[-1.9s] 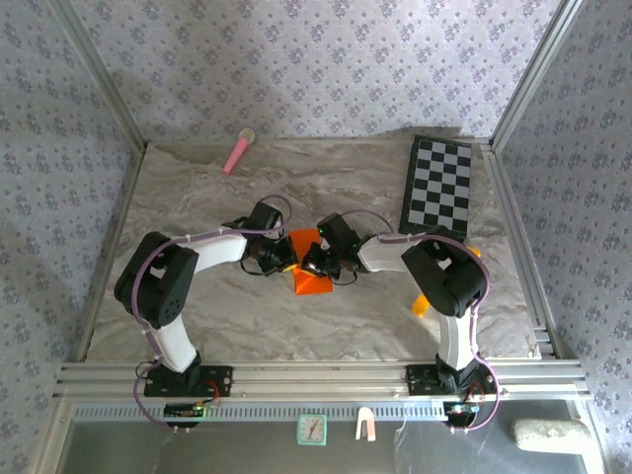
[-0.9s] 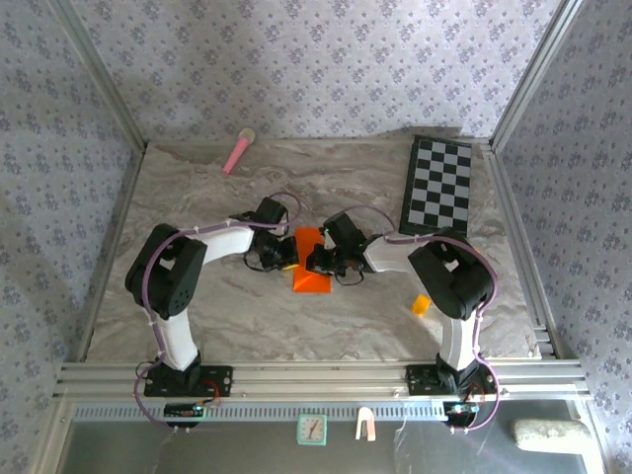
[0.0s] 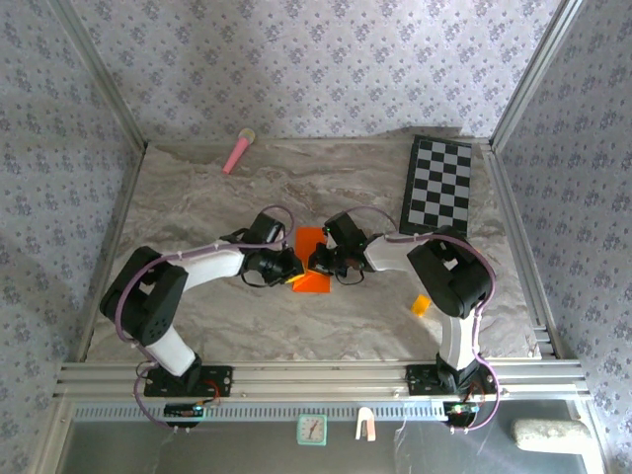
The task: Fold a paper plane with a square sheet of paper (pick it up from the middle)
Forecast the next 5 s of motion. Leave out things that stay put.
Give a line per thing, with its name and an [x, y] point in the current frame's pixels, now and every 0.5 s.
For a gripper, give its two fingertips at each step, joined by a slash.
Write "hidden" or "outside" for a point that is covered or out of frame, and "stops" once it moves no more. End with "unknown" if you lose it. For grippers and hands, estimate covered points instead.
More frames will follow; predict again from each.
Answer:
robot's left gripper: [300, 275]/[303, 274] [304, 278]/[306, 276] [302, 280]/[303, 280] [301, 282]/[301, 282] [295, 288]/[295, 287] [294, 277]/[294, 277] [295, 285]/[295, 285] [295, 285]/[295, 285] [295, 285]/[295, 285] [296, 284]/[296, 284] [299, 269]/[303, 266]
robot's right gripper: [311, 268]/[311, 268] [310, 268]/[310, 268] [311, 268]/[311, 268] [311, 268]/[311, 268] [310, 268]/[310, 268] [310, 267]/[310, 267] [310, 267]/[310, 267] [307, 274]/[307, 274] [316, 266]/[316, 266] [335, 252]/[335, 252] [339, 241]/[347, 245]

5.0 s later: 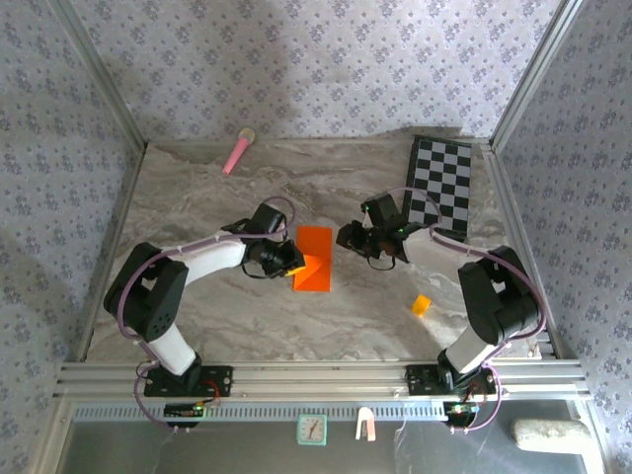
orange paper sheet: [313, 259] [313, 259] [313, 259] [313, 258] [313, 258] [315, 255] [318, 241] [312, 223] [309, 209] [309, 209] [294, 217]
robot's left gripper: [299, 269]/[303, 267] [300, 265]/[303, 263] [298, 265]/[302, 263] [298, 265]/[302, 263] [298, 265]/[302, 263] [297, 265]/[301, 262] [270, 252]/[285, 235] [292, 236]/[303, 216] [301, 224]/[305, 214] [302, 220]/[303, 217] [289, 225]/[290, 225]
robot's right gripper: [339, 241]/[347, 245] [326, 255]/[335, 261] [318, 262]/[327, 268] [317, 263]/[323, 268] [312, 261]/[318, 265] [312, 262]/[312, 263] [317, 239]/[317, 239] [313, 217]/[313, 217] [313, 212]/[313, 212] [314, 211]/[314, 211] [334, 211]/[345, 217]

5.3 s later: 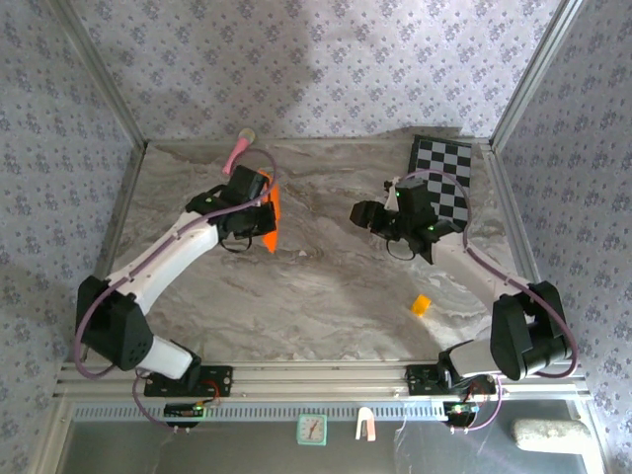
orange paper sheet: [268, 209] [271, 234] [275, 241] [279, 244] [282, 247] [292, 256] [296, 258] stops
robot's left gripper: [267, 224]/[268, 224] [266, 241]/[267, 241] [292, 259]/[306, 257] [252, 249]/[272, 234] [243, 262]/[264, 242] [249, 262]/[269, 242] [266, 275]/[284, 259] [282, 278]/[292, 269] [286, 280]/[295, 272] [289, 281]/[297, 273] [290, 270]/[295, 264]
robot's right gripper: [352, 214]/[366, 220] [362, 218]/[377, 226] [365, 224]/[380, 231] [306, 252]/[319, 254] [283, 259]/[295, 260] [296, 273]/[307, 271] [305, 264]/[315, 264] stops

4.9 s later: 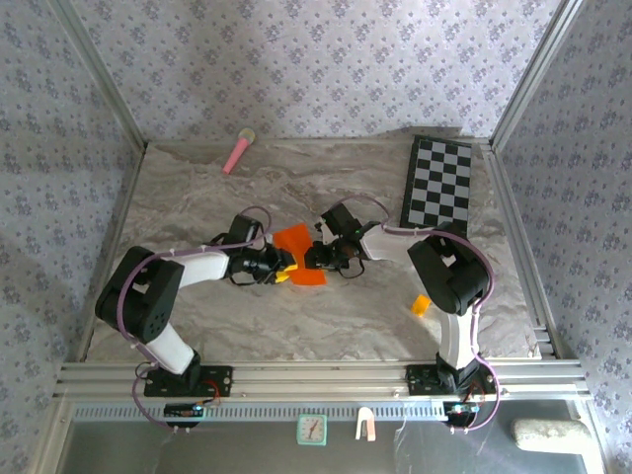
orange paper sheet: [299, 256] [299, 256] [298, 256] [298, 256] [298, 256] [297, 258] [292, 263] [288, 267] stops
robot's left gripper: [291, 273]/[296, 266] [292, 267]/[292, 266] [292, 267]/[292, 266] [291, 270]/[291, 269] [291, 270]/[291, 270] [291, 269]/[291, 269] [277, 268]/[281, 260] [279, 251]/[285, 244] [283, 262]/[287, 259] stops
robot's right gripper: [308, 266]/[316, 267] [306, 264]/[316, 265] [308, 259]/[326, 252] [294, 283]/[310, 261] [299, 286]/[309, 269] [299, 286]/[304, 276] [299, 287]/[300, 287] [295, 296]/[295, 296] [298, 288]/[298, 288] [300, 277]/[300, 277] [303, 278]/[303, 278]

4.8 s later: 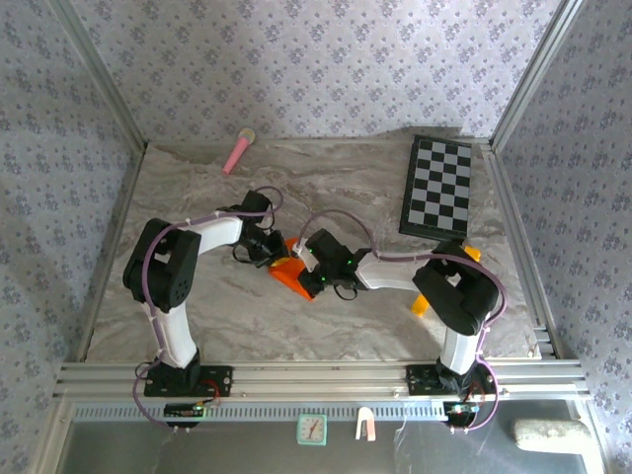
robot's left gripper: [285, 262]/[287, 260] [285, 262]/[287, 260] [285, 261]/[288, 260] [265, 252]/[271, 248] [275, 268]/[278, 264] [284, 271]/[286, 268] [282, 275]/[284, 272] [281, 277]/[283, 274] stops
robot's right gripper: [302, 279]/[302, 279] [303, 279]/[303, 279] [304, 280]/[304, 280] [304, 279]/[304, 279] [301, 278]/[301, 278] [300, 278]/[300, 278] [300, 278]/[300, 278] [299, 278]/[299, 278] [299, 278]/[299, 278] [292, 271]/[299, 267] [294, 285]/[294, 285]

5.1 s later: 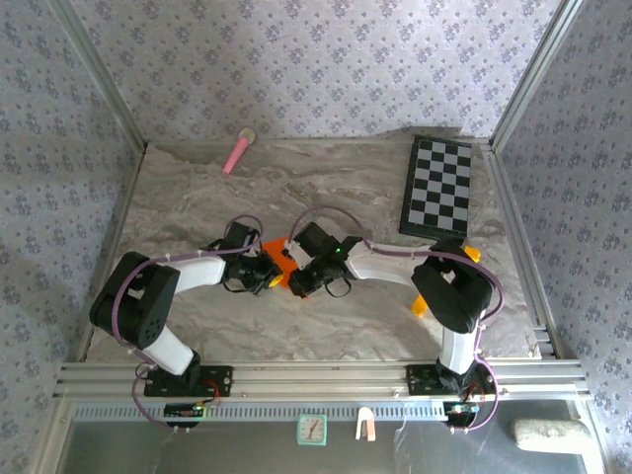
robot's right gripper: [293, 288]/[294, 288] [288, 286]/[288, 286] [292, 290]/[292, 290] [293, 289]/[293, 289] [295, 289]/[295, 289] [296, 290]/[297, 290] [298, 291]/[299, 291] [299, 292]/[299, 292] [302, 294]/[302, 294] [306, 295]/[309, 294] [295, 285]/[295, 285]

